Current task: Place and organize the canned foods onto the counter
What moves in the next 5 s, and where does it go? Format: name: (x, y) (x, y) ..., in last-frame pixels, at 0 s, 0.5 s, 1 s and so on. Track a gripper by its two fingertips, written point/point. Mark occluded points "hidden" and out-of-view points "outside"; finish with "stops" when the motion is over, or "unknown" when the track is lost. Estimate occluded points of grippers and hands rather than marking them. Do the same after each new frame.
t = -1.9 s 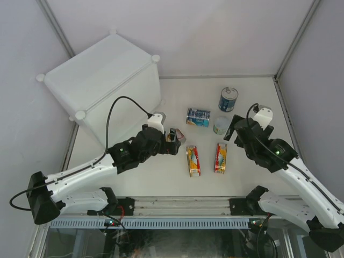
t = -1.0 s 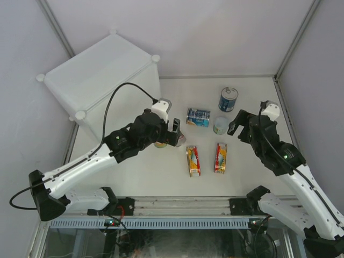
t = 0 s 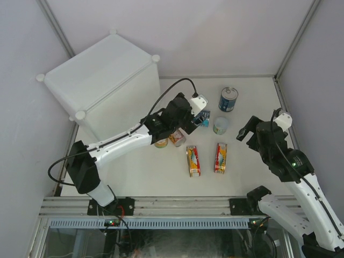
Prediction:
blue soup can: (198, 118) (198, 118) (198, 118) (198, 118) (198, 118) (198, 118) (198, 118) (197, 124) (195, 133) (195, 136) (195, 136)
robot's left gripper: (180, 107)/(194, 122) (193, 109)/(202, 125) (197, 104)/(203, 121) (196, 107)/(201, 123) (194, 101)/(202, 116) (194, 96)/(206, 109) (191, 99)/(204, 109) (187, 106)/(201, 114) (183, 115)/(196, 123) (183, 107)/(196, 118) (188, 120)/(196, 135)
robot's right gripper: (241, 131)/(260, 140) (243, 128)/(262, 138) (240, 124)/(258, 133) (238, 122)/(257, 131) (236, 121)/(255, 130) (233, 120)/(252, 128) (232, 121)/(251, 128) (232, 121)/(251, 128) (232, 120)/(251, 128) (230, 121)/(249, 129) (231, 124)/(251, 131)

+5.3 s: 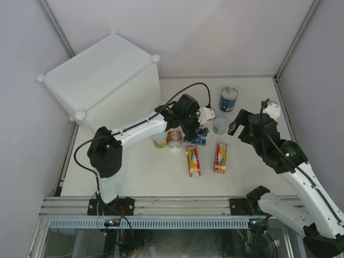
robot's left gripper: (192, 122)/(198, 138) (197, 123)/(202, 138) (199, 123)/(203, 138) (198, 124)/(202, 139) (198, 125)/(202, 139) (199, 126)/(203, 141) (200, 129)/(204, 144) (200, 130)/(206, 144) (200, 130)/(207, 143) (198, 129)/(206, 141) (196, 126)/(205, 138)

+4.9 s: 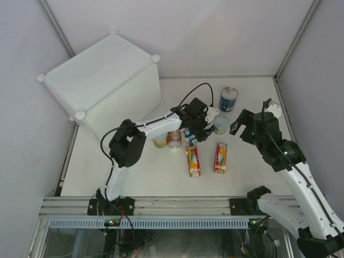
blue soup can: (196, 133) (193, 131) (191, 129) (187, 122) (175, 110) (163, 102) hidden hidden hidden hidden hidden
robot's left gripper: (197, 127)/(205, 139) (194, 124)/(204, 136) (191, 120)/(201, 132) (187, 113)/(198, 125) (174, 99)/(189, 110) (150, 88)/(169, 97) (120, 82)/(142, 86) (82, 76)/(107, 73) (62, 85)/(85, 78) (63, 81)/(83, 72) (62, 78)/(81, 69)
robot's right gripper: (233, 125)/(251, 133) (234, 125)/(252, 133) (235, 125)/(253, 133) (235, 124)/(253, 133) (234, 120)/(252, 128) (230, 115)/(248, 123) (222, 105)/(240, 111) (212, 103)/(230, 108) (203, 98)/(222, 102) (199, 96)/(218, 100) (201, 97)/(219, 100)

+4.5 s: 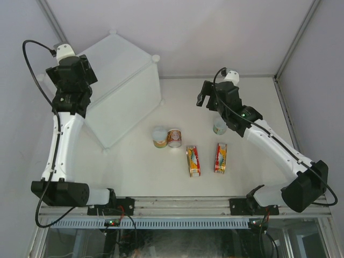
robot's left gripper: (63, 81)/(83, 73) (62, 78)/(81, 69) (57, 76)/(75, 67) (53, 77)/(70, 65) (51, 78)/(66, 64) (51, 78)/(66, 64) (54, 78)/(70, 65) (55, 80)/(72, 66) (55, 80)/(73, 66) stops
robot's right gripper: (199, 96)/(218, 100) (201, 97)/(219, 100) (201, 97)/(220, 100) (205, 101)/(223, 105) (205, 104)/(224, 107) (208, 106)/(228, 109) (209, 108)/(229, 111) (210, 109)/(229, 112) (210, 109)/(229, 113) (211, 112)/(230, 115) (209, 112)/(228, 115)

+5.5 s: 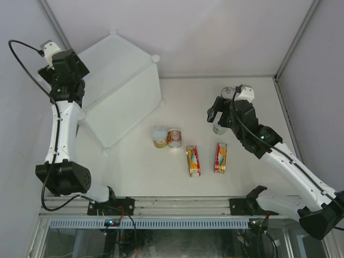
robot's left gripper: (58, 80)/(77, 68) (61, 79)/(79, 67) (61, 82)/(78, 68) (61, 82)/(78, 68) (61, 79)/(78, 66) (52, 71)/(70, 55) (60, 73)/(79, 60) (82, 76)/(82, 76) (92, 77)/(92, 77) (85, 77)/(85, 77) (85, 78)/(85, 78)

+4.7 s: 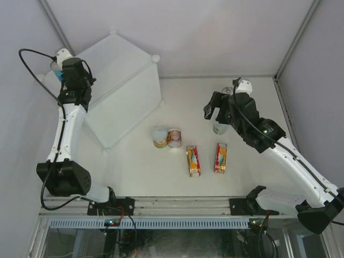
blue soup can: (66, 73) (64, 71) (62, 69) (59, 68) (58, 66) stops
robot's left gripper: (84, 77)/(84, 77) (84, 78)/(84, 78) (82, 76)/(82, 76) (80, 72)/(80, 72) (79, 72)/(79, 72) (77, 72)/(82, 67) (84, 73)/(96, 64) (103, 67)/(121, 59) (143, 80)/(164, 79) (168, 89)/(188, 94) (181, 98)/(199, 105)
robot's right gripper: (205, 108)/(225, 111) (206, 111)/(226, 114) (206, 110)/(226, 112) (202, 112)/(223, 113) (203, 113)/(224, 114) (204, 114)/(225, 115) (214, 116)/(235, 118) (229, 120)/(250, 125) (235, 123)/(256, 131) (234, 128)/(255, 135) (237, 127)/(257, 135)

